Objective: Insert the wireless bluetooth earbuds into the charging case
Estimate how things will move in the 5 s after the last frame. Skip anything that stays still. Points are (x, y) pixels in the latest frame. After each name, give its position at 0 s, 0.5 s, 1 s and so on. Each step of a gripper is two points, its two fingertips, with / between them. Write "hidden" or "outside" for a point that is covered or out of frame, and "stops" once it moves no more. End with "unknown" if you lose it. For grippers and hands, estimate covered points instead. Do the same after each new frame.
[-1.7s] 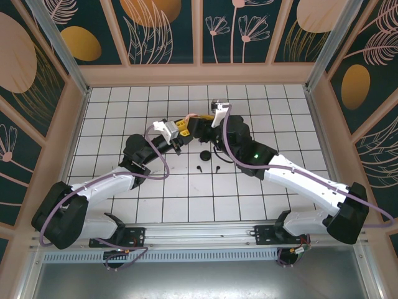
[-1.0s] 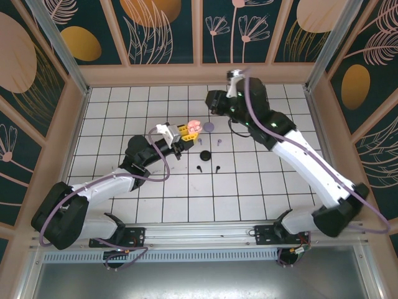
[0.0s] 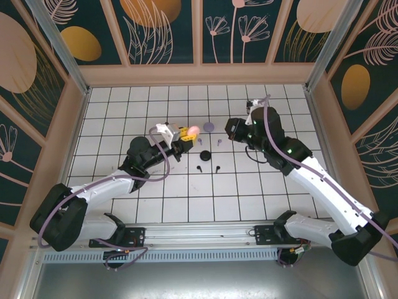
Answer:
pink charging case: (193, 131) (185, 135) (176, 138) stops
robot's left gripper: (193, 131)/(196, 135) (174, 132)/(177, 132) (174, 140)/(177, 139) (170, 139)/(176, 137) (150, 132)/(158, 129) (133, 108)/(147, 104) (123, 111)/(139, 102) (121, 112)/(136, 102) (120, 114)/(135, 103) (120, 114)/(136, 103) (135, 116)/(150, 110)
robot's right gripper: (227, 123)/(229, 124) (222, 149)/(233, 153) (220, 150)/(231, 153) (218, 146)/(231, 150) (216, 144)/(230, 148) (207, 152)/(222, 155) (199, 148)/(213, 151) (199, 150)/(213, 154) (199, 153)/(212, 156) (201, 153)/(211, 155) (204, 154)/(213, 157)

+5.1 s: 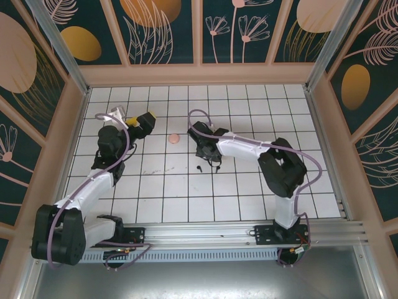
black charging case: hidden hidden hidden hidden hidden hidden hidden hidden (192, 123) (195, 127) (201, 135)
robot's left gripper: (137, 117)/(151, 112) (152, 119)/(164, 119) (171, 127)/(181, 132) (179, 129)/(183, 132) (185, 126)/(188, 128) (186, 123)/(189, 125) (189, 122)/(191, 123) (189, 122)/(191, 123) (189, 124)/(190, 124) (195, 125)/(196, 126) (199, 135)/(200, 136)
robot's right gripper: (203, 152)/(213, 155) (204, 132)/(213, 136) (199, 118)/(206, 124) (193, 116)/(199, 123) (188, 115)/(195, 123) (187, 118)/(193, 125) (187, 117)/(193, 124) (188, 117)/(194, 124) (195, 108)/(205, 119) (218, 126)/(230, 129) (206, 136)/(216, 133)

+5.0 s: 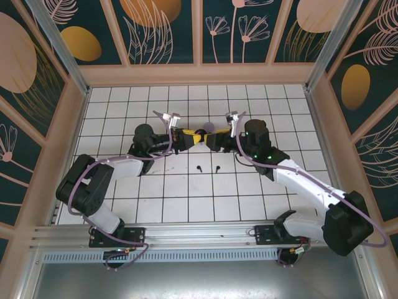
robot's left gripper: (199, 135)/(200, 137) (199, 136)/(200, 137) (199, 136)/(199, 137) (198, 135)/(199, 137) (198, 135)/(199, 137) (198, 135)/(199, 137) (198, 135)/(199, 137) (198, 135)/(199, 137) (198, 135)/(199, 136) (198, 133)/(199, 137) (194, 123)/(200, 133)
robot's right gripper: (205, 136)/(216, 133) (203, 137)/(213, 134) (211, 129)/(220, 128) (209, 135)/(216, 133) (205, 136)/(211, 134) (203, 133)/(207, 132) (203, 134)/(205, 133) (204, 134)/(204, 134) (203, 134)/(205, 134) (204, 134)/(204, 134) (210, 128)/(210, 128)

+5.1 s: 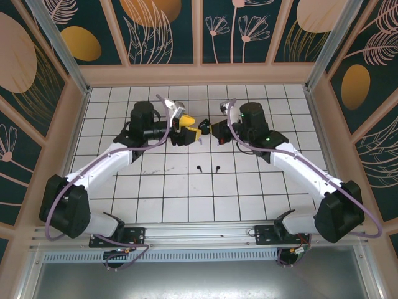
black charging case: (205, 127) (207, 134) (207, 134) (203, 133) (202, 133) (202, 132) (203, 132) (201, 129) (198, 123) (186, 120) (174, 117)
robot's left gripper: (195, 122)/(200, 132) (200, 127)/(203, 136) (202, 135)/(203, 142) (203, 136)/(204, 142) (203, 136)/(205, 141) (203, 134)/(205, 140) (203, 133)/(204, 138) (204, 133)/(204, 135) (198, 126)/(199, 129) (174, 113)/(177, 116) (167, 116)/(170, 119)
robot's right gripper: (211, 127)/(211, 127) (215, 135)/(215, 134) (214, 133)/(214, 133) (209, 133)/(209, 133) (208, 132)/(209, 132) (209, 132)/(209, 132) (209, 132)/(209, 132) (210, 130)/(210, 130) (216, 124)/(226, 118) (213, 150)/(224, 149) (202, 165)/(212, 164)

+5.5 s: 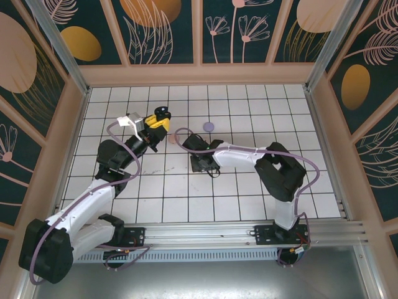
black charging case: (162, 114) (162, 114) (162, 114) (162, 114) (163, 116) (168, 122) (180, 120) (184, 118) stops
robot's left gripper: (164, 116)/(167, 119) (164, 116)/(167, 119) (164, 116)/(167, 119) (164, 116)/(167, 119) (163, 117)/(166, 120) (169, 125)/(172, 128) (182, 122)/(185, 126) (187, 118)/(190, 122) stops
robot's right gripper: (197, 165)/(207, 164) (196, 166)/(204, 165) (197, 167)/(203, 165) (198, 166)/(202, 165) (201, 145)/(205, 144) (201, 107)/(206, 106) (197, 103)/(201, 102) (188, 108)/(193, 107) (186, 109)/(190, 107) (184, 110)/(188, 109) (183, 111)/(187, 109)

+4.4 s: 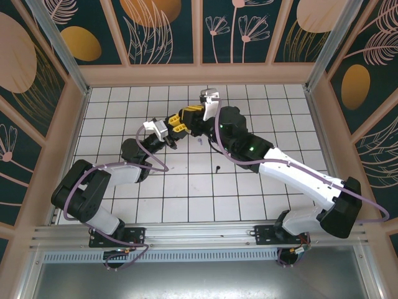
black charging case: (183, 117) (183, 117) (183, 116) (182, 116) (180, 118) (178, 119) (175, 121) stops
robot's left gripper: (187, 117)/(190, 121) (187, 117)/(190, 121) (187, 117)/(190, 121) (186, 116)/(189, 120) (186, 119)/(188, 123) (181, 121)/(184, 125) (177, 123)/(180, 127) stops
robot's right gripper: (184, 110)/(188, 109) (183, 111)/(187, 109) (180, 114)/(184, 112) (172, 116)/(185, 110) (216, 101)/(230, 104) (223, 149)/(235, 154) (218, 163)/(228, 167) (216, 165)/(224, 168) (215, 164)/(221, 166) stops

